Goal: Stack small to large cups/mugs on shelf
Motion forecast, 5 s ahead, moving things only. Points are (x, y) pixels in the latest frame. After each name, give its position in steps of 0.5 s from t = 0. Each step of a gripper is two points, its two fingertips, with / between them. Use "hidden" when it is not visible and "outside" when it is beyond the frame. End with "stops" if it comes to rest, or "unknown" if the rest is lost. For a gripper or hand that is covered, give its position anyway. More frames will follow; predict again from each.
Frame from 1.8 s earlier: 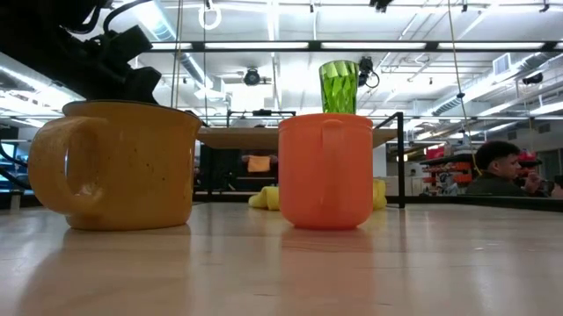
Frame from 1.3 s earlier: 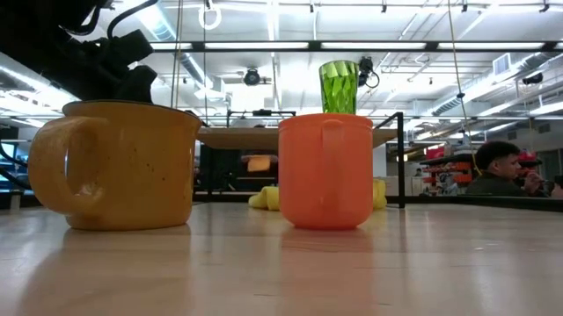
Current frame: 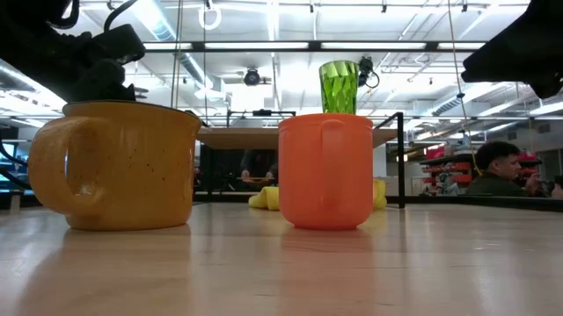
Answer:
robot's left gripper: (165, 139)/(165, 139) (140, 126)/(141, 126) (113, 136)/(113, 136) (118, 77)/(118, 76) (103, 23)/(102, 22) (80, 59)/(79, 59) (54, 43)/(47, 38) (65, 31)/(53, 22) (124, 33)/(117, 25) (82, 52)/(73, 43) (85, 101)/(80, 95)
robot's right gripper: (464, 68)/(463, 78) (466, 86)/(464, 95) (465, 86)/(463, 94) (450, 92)/(450, 99) (444, 95)/(445, 101) (445, 96)/(446, 103) (447, 92)/(447, 100) (447, 91)/(447, 99) (449, 93)/(449, 101) (449, 94)/(449, 102) (447, 86)/(447, 95)

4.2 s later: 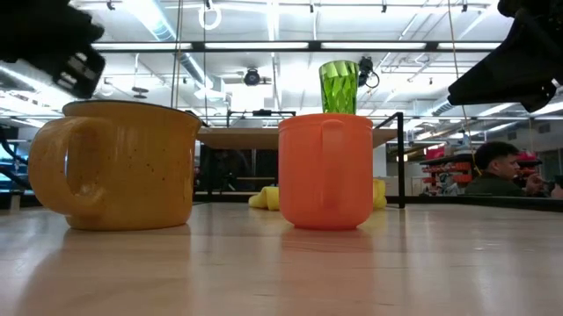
mustard yellow mug: (121, 164) (121, 164) (121, 164) (138, 164) (150, 164) (157, 164) (157, 164) (157, 164) (157, 164) (154, 162) (150, 161)
robot's left gripper: (101, 36)/(91, 26) (73, 56)/(65, 47) (86, 113)/(83, 108) (104, 134)/(102, 129) (123, 123)/(121, 118) (136, 80)/(134, 73) (163, 66)/(163, 66) (145, 102)/(146, 99) (155, 120)/(157, 114) (152, 141)/(153, 135) (149, 150)/(149, 145)

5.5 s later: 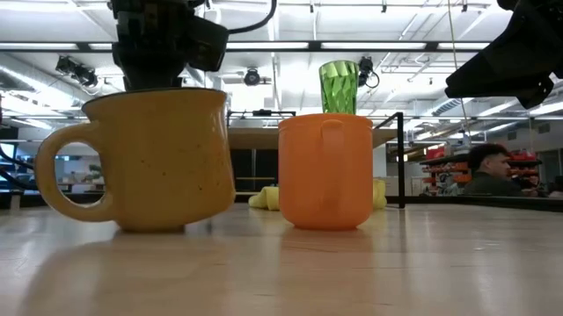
mustard yellow mug: (147, 159) (159, 149) (215, 101) (265, 60) (269, 79) (273, 98) (278, 106) (285, 106) (289, 108) stops
robot's left gripper: (163, 137)/(163, 136) (166, 135)/(166, 134) (216, 81)/(217, 80) (245, 66)/(246, 65) (260, 74)/(261, 73) (254, 92)/(255, 91) (264, 97)/(265, 96) (267, 100)/(268, 99) (269, 103)/(273, 101) (271, 103)/(277, 99) (266, 86)/(275, 79)
robot's right gripper: (447, 86)/(446, 94) (447, 86)/(446, 94) (447, 86)/(446, 94) (449, 87)/(447, 96) (452, 89)/(450, 98) (425, 115)/(426, 121) (423, 118)/(423, 123) stops

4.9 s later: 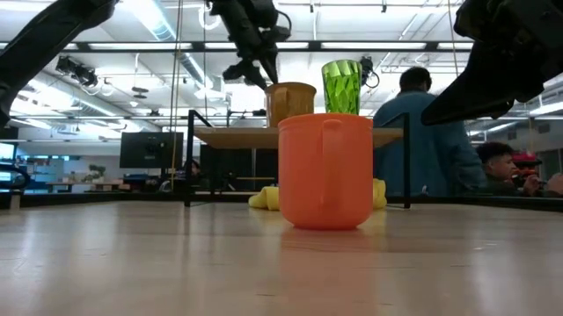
robot's left gripper: (269, 90)/(277, 84) (232, 80)/(240, 78) (201, 87)/(207, 87) (174, 89)/(180, 89) (182, 84)/(187, 83) (189, 90)/(193, 88) stops
robot's right gripper: (423, 119)/(423, 123) (425, 121)/(425, 126) (446, 121)/(445, 126) (427, 115)/(429, 120) (358, 38)/(363, 42) outside/(333, 1) (305, 32)/(305, 32) (310, 46)/(310, 46) (313, 52)/(313, 52) (314, 69)/(314, 69) (322, 72)/(322, 72)

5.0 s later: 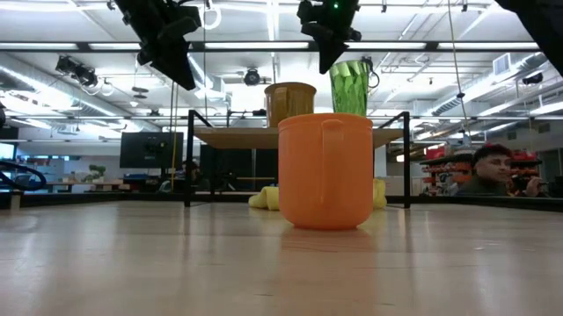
robot's left gripper: (191, 89)/(194, 88) (196, 86)/(199, 85) (229, 94)/(232, 93) (244, 90)/(246, 88) (257, 96)/(258, 95) (275, 108)/(275, 107) (262, 97)/(263, 96) (210, 80)/(210, 80) (157, 123)/(158, 122) (152, 121)/(152, 121) (163, 112)/(163, 111)
robot's right gripper: (322, 72)/(322, 72) (312, 50)/(312, 50) outside outside (437, 94)/(437, 94) (433, 91)/(433, 91) (434, 93)/(435, 94) (450, 85)/(450, 87) (508, 69)/(506, 72) (470, 134)/(467, 140) (407, 129)/(403, 135)

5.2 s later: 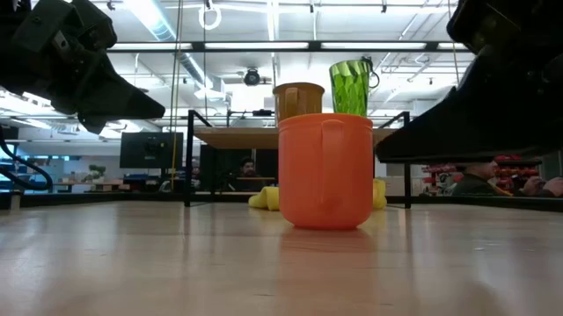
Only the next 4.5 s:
robot's right gripper: (383, 150)/(381, 155) (370, 137)/(368, 143) (331, 165)/(331, 170) (320, 158)/(321, 163) (326, 172)/(329, 173) (333, 176)/(337, 176) (360, 149)/(364, 149) (357, 141)/(362, 145) (355, 142)/(361, 148) (353, 140)/(359, 146)

